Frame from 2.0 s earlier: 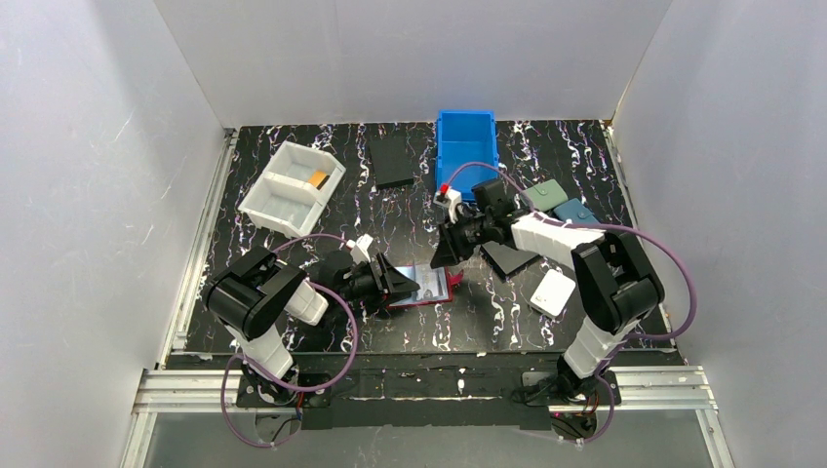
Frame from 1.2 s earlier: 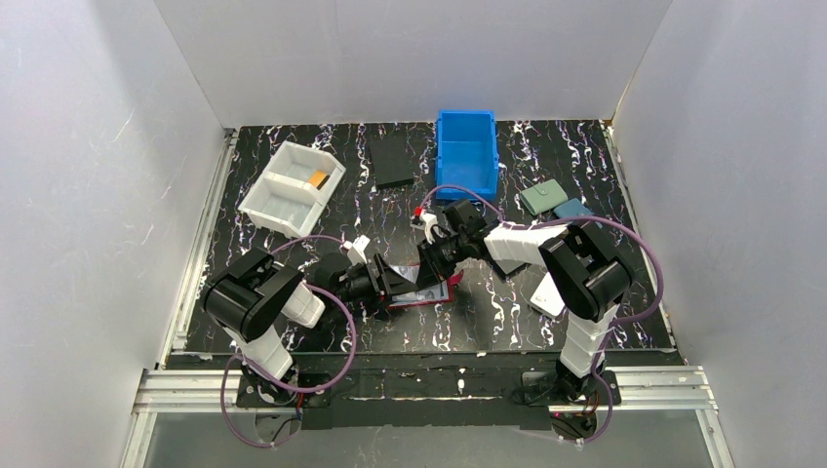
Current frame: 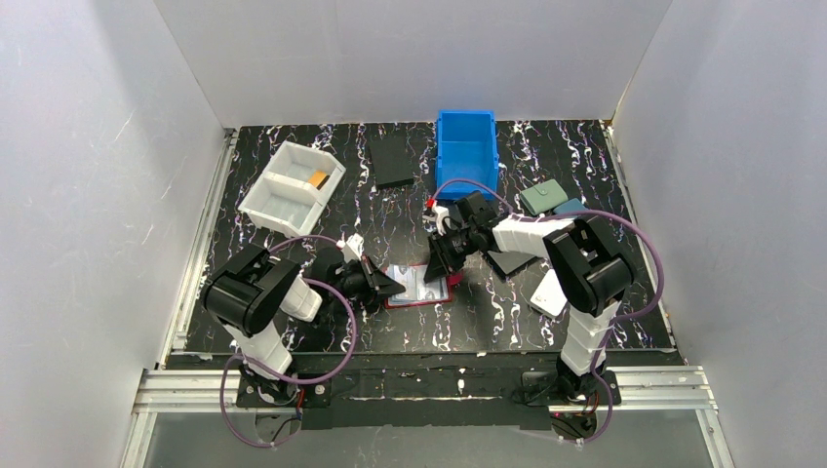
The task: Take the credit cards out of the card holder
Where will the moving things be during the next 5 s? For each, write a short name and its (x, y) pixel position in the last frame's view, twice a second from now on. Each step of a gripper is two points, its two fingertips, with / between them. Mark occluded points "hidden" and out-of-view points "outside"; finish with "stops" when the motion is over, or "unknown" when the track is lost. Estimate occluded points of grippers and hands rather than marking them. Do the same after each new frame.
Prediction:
red card holder: (420, 286) (412, 277) (416, 273) (416, 270) (416, 269) (419, 266) (415, 272) (399, 291) stops
robot's left gripper: (404, 287)/(405, 287) (405, 279)/(406, 278) (412, 274)/(413, 274) (414, 273)/(414, 272) (419, 271)/(419, 271) (416, 271)/(418, 269) (408, 272)/(408, 272) (400, 287)/(401, 287) (383, 290)/(388, 286) (355, 289)/(376, 280) (375, 273)/(393, 268)
robot's right gripper: (425, 279)/(427, 278) (428, 274)/(430, 273) (428, 264)/(428, 262) (427, 262)/(428, 259) (426, 261)/(427, 258) (426, 261)/(426, 261) (428, 266)/(428, 266) (440, 269)/(440, 269) (441, 270)/(441, 270) (440, 265)/(440, 265) (438, 262)/(438, 262)

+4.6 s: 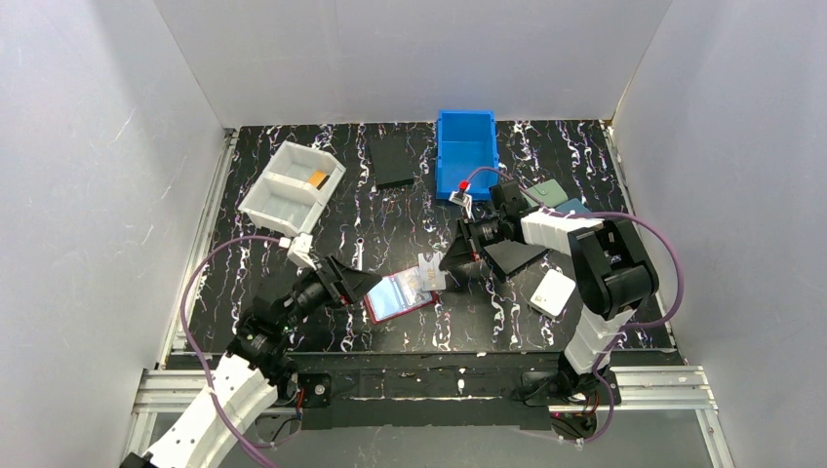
silver credit card: (432, 271) (431, 268) (430, 265) (413, 250) (378, 219) (344, 192) (324, 172) (318, 168) (318, 170) stops
robot's left gripper: (362, 279)/(381, 275) (384, 260)/(401, 256) (409, 273)/(425, 270) (429, 270)/(430, 270) (389, 246)/(390, 246) (343, 198)/(345, 199) (323, 175)/(324, 175) (315, 167)/(316, 168) (315, 177)/(316, 177) stops

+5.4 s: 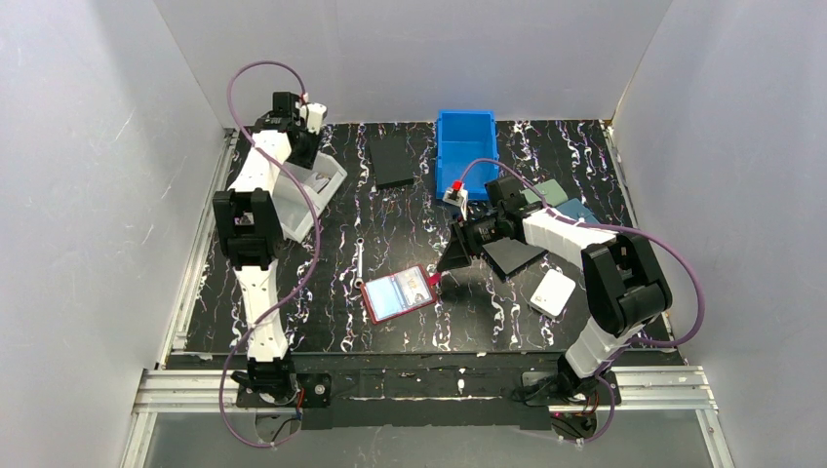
robot's left gripper: (302, 164)/(311, 167) (307, 185)/(325, 178) (360, 269)/(372, 264) (382, 295)/(393, 287) (392, 294)/(401, 288) (395, 295)/(403, 289) (397, 296)/(403, 292) (397, 291)/(403, 287) (397, 292)/(403, 287) (340, 230)/(366, 220) (300, 209)/(324, 187)
robot's right gripper: (437, 268)/(439, 262) (440, 269)/(442, 260) (427, 281)/(429, 277) (417, 281)/(422, 279) (418, 285)/(423, 283) (417, 285)/(422, 283) (416, 284)/(420, 284) (417, 284)/(421, 283) (417, 284)/(421, 283) (421, 276)/(425, 268) (433, 282)/(433, 270)

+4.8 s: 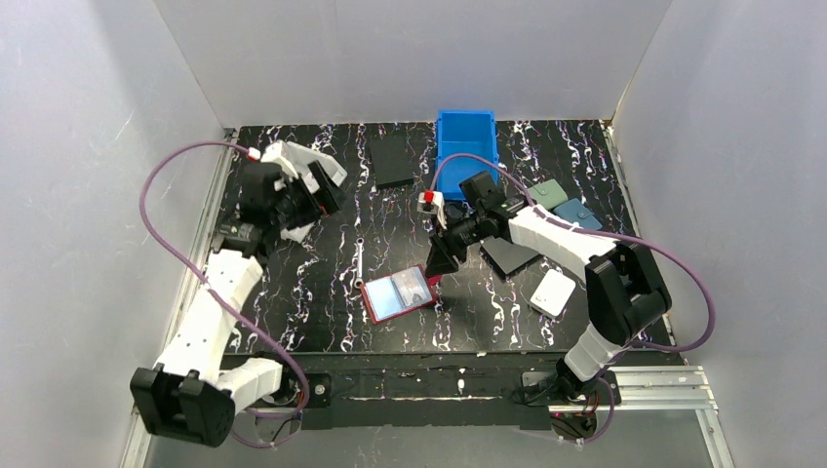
white two-compartment tray: (291, 190) (292, 191) (307, 205) (324, 221) (342, 236) (347, 240) stops
silver credit card: hidden (315, 180) (331, 198) (349, 219) (367, 240) (373, 246) stops
orange card: hidden (319, 182) (334, 202) (350, 225) (366, 247) hidden hidden hidden hidden hidden hidden
robot's left gripper: (314, 210)/(346, 195) (300, 204)/(322, 182) (304, 195)/(314, 186) (304, 205)/(312, 200) (335, 245)/(344, 243) (339, 254)/(348, 254) (344, 246)/(352, 246) (349, 252)/(359, 250) (339, 253)/(360, 248) (312, 251)/(337, 239) (306, 258)/(330, 244)
robot's right gripper: (424, 275)/(426, 265) (435, 284)/(435, 273) (436, 288)/(436, 278) (437, 288)/(437, 279) (440, 290)/(438, 281) (425, 244)/(418, 230) (403, 231)/(400, 216) (385, 243)/(384, 228) (387, 250)/(385, 230) (385, 263)/(382, 238) (385, 265)/(384, 238)

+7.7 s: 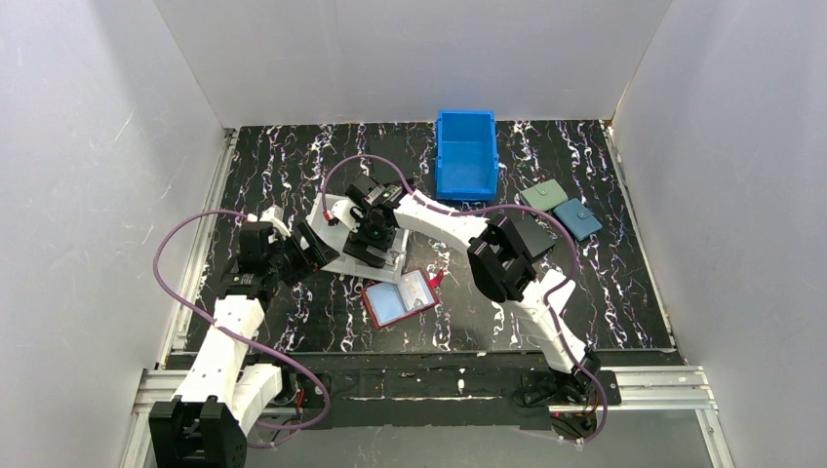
robot's right gripper: (376, 267)/(386, 240) (377, 264)/(386, 242) (381, 260)/(391, 234) (384, 258)/(391, 242) (386, 252)/(389, 243) (385, 256)/(391, 231) (386, 255)/(394, 232) (387, 251)/(393, 236) (378, 241)/(382, 230) (381, 266)/(380, 237) (377, 256)/(376, 249)

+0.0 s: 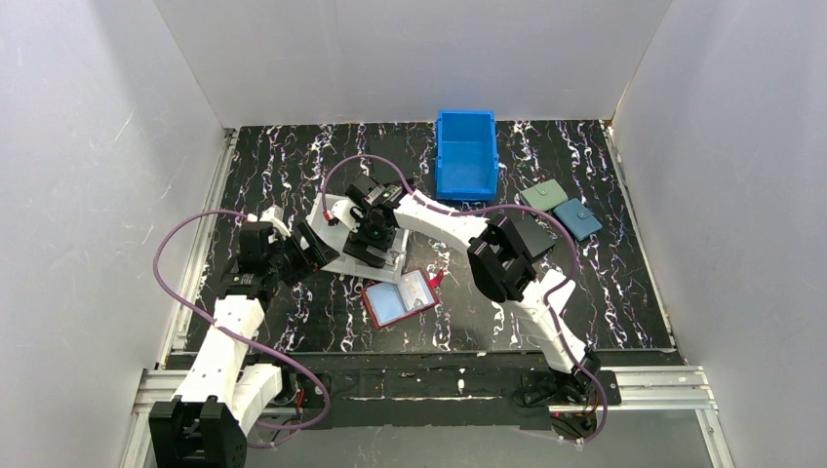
robot's right gripper: (376, 267)/(386, 240) (377, 264)/(386, 242) (381, 260)/(391, 234) (384, 258)/(391, 242) (386, 252)/(389, 243) (385, 256)/(391, 231) (386, 255)/(394, 232) (387, 251)/(393, 236) (378, 241)/(382, 230) (381, 266)/(380, 237) (377, 256)/(376, 249)

